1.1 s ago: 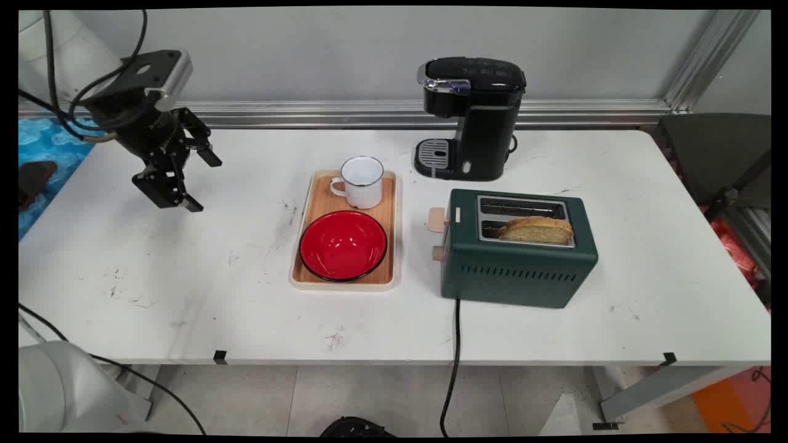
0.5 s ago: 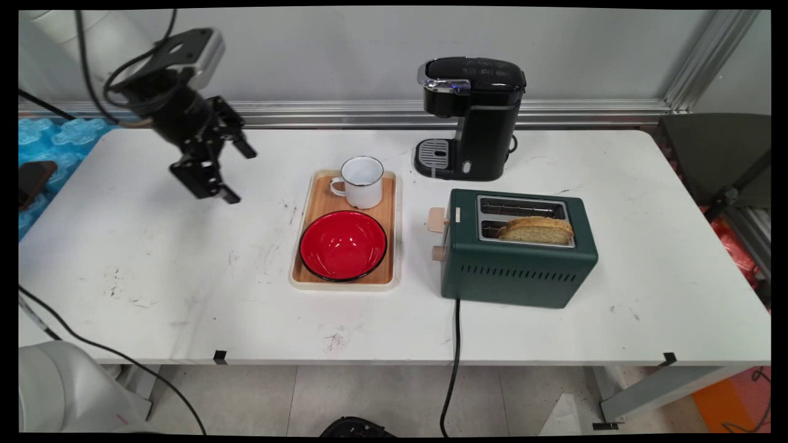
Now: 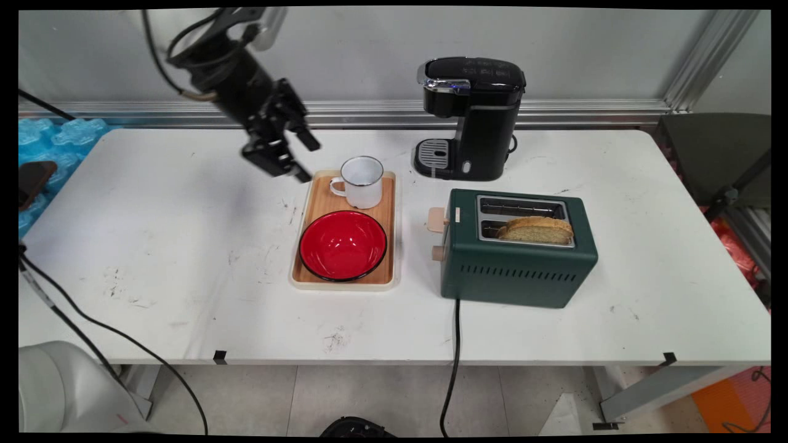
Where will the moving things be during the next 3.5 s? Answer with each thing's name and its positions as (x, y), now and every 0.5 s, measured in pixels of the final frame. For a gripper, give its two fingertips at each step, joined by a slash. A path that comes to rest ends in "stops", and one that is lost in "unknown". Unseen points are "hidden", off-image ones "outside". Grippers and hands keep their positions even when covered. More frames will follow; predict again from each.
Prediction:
black robot gripper: (307, 178)/(316, 148) (365, 161)/(369, 153) (403, 172)/(407, 167) (419, 188)/(423, 183) (428, 205)/(432, 200) (437, 219)/(440, 214) (440, 226)/(443, 221) (440, 230)/(442, 225)

